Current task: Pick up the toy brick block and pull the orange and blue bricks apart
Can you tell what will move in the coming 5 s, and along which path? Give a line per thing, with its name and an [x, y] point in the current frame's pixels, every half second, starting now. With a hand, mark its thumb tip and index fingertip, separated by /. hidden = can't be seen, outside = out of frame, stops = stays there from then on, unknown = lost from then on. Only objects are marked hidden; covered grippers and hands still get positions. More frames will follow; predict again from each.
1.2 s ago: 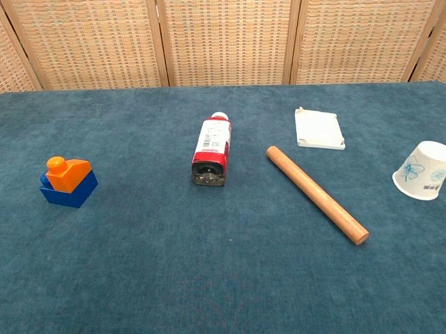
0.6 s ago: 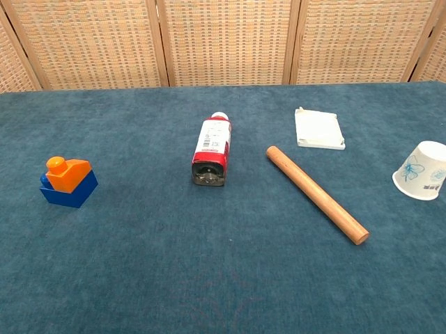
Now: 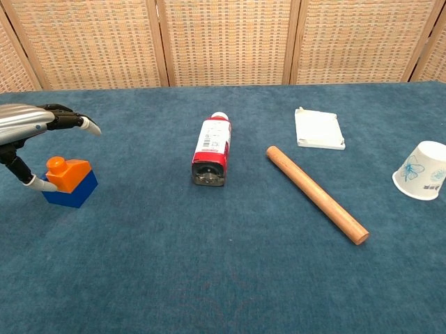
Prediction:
orange toy brick: [68, 174] [68, 174] [70, 171] [71, 166] [68, 138] [60, 88] [53, 55] [80, 29] [141, 29] [173, 32] [191, 38]
blue toy brick: [69, 188] [69, 188] [72, 185] [73, 182] [78, 157] [83, 107] [86, 68] [122, 32] [180, 28] [213, 31] [228, 32]
left robot hand: [56, 188]/[100, 133] [58, 189]/[102, 137] [61, 185]/[89, 153] [62, 180]/[81, 154] [56, 149]/[71, 127] [47, 95]/[53, 75] [44, 59]/[44, 43] [74, 30]/[72, 20] [132, 28]/[134, 24] [167, 31]/[168, 28] [184, 39]/[186, 34]
right robot hand: outside outside outside outside outside outside outside outside [387, 55]/[418, 0] [321, 64]/[334, 0] [274, 69]/[268, 0]

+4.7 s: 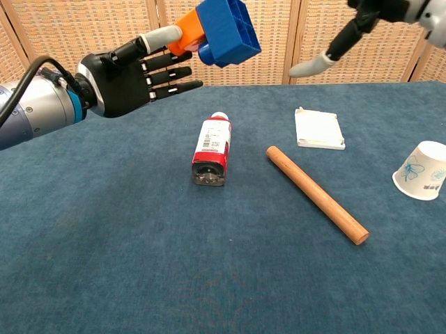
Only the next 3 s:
orange toy brick: [187, 33] [195, 42] [197, 48] [195, 48] [150, 39] [98, 79] [65, 129]
blue toy brick: [227, 33] [230, 31] [233, 39] [235, 37] [277, 24] [319, 81] [261, 157]
left robot hand: [181, 32]/[183, 29] [187, 44]/[189, 39] [189, 50]/[190, 45] [186, 49]/[188, 43] [136, 41]/[137, 35] [85, 81]/[87, 67] [47, 115]/[54, 59]
right robot hand: [290, 72]/[293, 0] [261, 66]/[247, 0] [254, 61]/[233, 1] [256, 57]/[235, 0] [300, 40]/[278, 0] [343, 91]/[309, 48] [374, 104]/[332, 25]

